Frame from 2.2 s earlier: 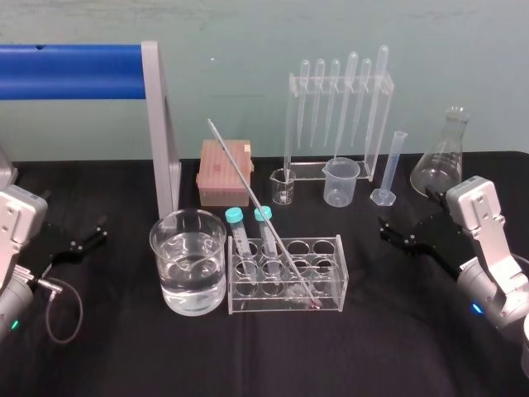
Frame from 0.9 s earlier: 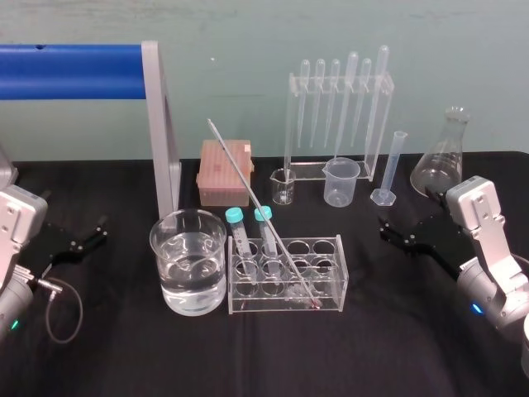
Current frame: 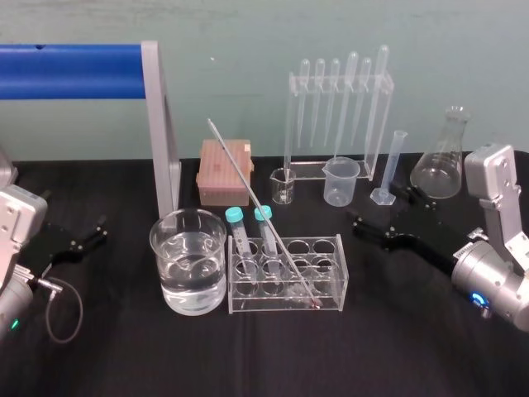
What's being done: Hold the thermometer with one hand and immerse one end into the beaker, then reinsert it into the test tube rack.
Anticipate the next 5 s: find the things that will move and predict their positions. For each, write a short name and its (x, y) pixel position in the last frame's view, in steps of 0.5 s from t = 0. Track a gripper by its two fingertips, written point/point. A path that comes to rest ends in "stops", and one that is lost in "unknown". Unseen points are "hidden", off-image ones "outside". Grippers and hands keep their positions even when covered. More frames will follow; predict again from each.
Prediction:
glass thermometer: (263, 213) (263, 213) (263, 213) (263, 213) (263, 213) (263, 213) (263, 214) (263, 207) (257, 168) (235, 116) (212, 65)
robot's right gripper: (349, 208)/(390, 185) (282, 207)/(318, 176) (229, 193)/(266, 163) (214, 190)/(250, 159) (211, 193)/(246, 161) (215, 189)/(241, 165) (225, 181)/(235, 172) (230, 179)/(233, 176) (236, 132)/(239, 130) (269, 57)/(272, 55) outside

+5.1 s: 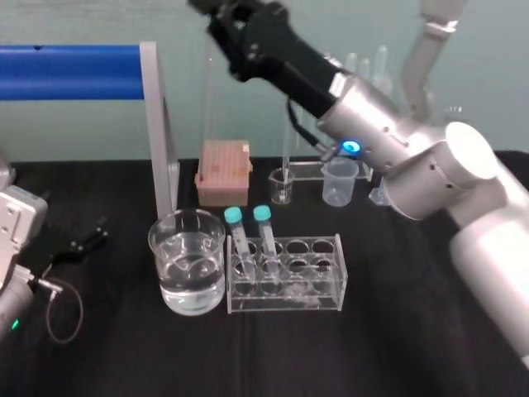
glass thermometer: (207, 55) (195, 101) (183, 147) (177, 178) (179, 185) (180, 188) (178, 190) (177, 191) (176, 193) (176, 194) (177, 197)
robot's right gripper: outside (160, 79)/(162, 76) (155, 126)/(157, 123) (152, 144)/(154, 141) (154, 149)/(156, 146) (154, 152)/(156, 149) (152, 154)/(154, 151) (151, 157)/(154, 154) (151, 157)/(153, 155) (151, 159)/(153, 156) (151, 163)/(153, 160)

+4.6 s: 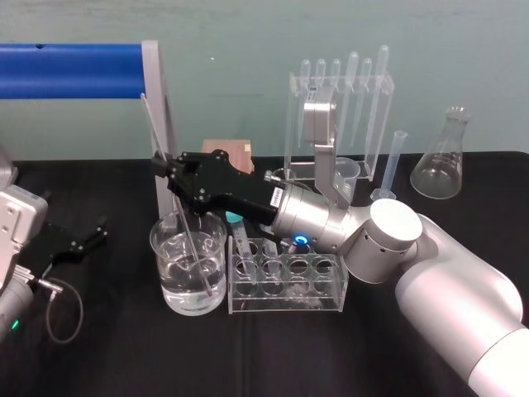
glass thermometer: (177, 195) (177, 197) (178, 197) (178, 196) (179, 195) (179, 191) (190, 153) (253, 69) (314, 139) (303, 160) (282, 190)
robot's right gripper: (151, 160)/(153, 157) (151, 163)/(154, 160) (152, 163)/(154, 160) (153, 161)/(155, 158) (153, 159)/(156, 156) (153, 161)/(155, 158) (155, 117)/(157, 114) outside (299, 105)/(302, 102) (286, 120)/(288, 117) (259, 157)/(262, 154)

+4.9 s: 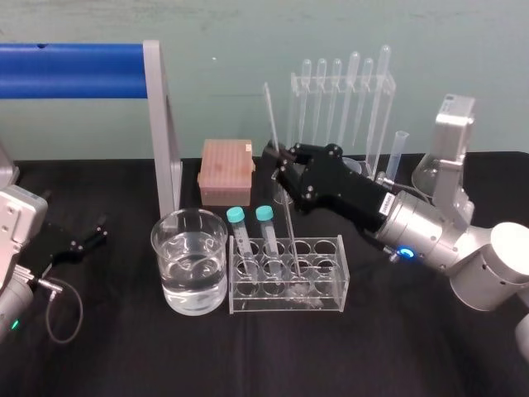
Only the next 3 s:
glass thermometer: (283, 185) (278, 208) (269, 212) (262, 216) stops
robot's right gripper: (263, 149)/(265, 146) (253, 172)/(255, 169) (251, 176)/(254, 173) (244, 181)/(255, 166) (245, 182)/(269, 150) (357, 185)/(398, 169) (365, 215)/(407, 202)

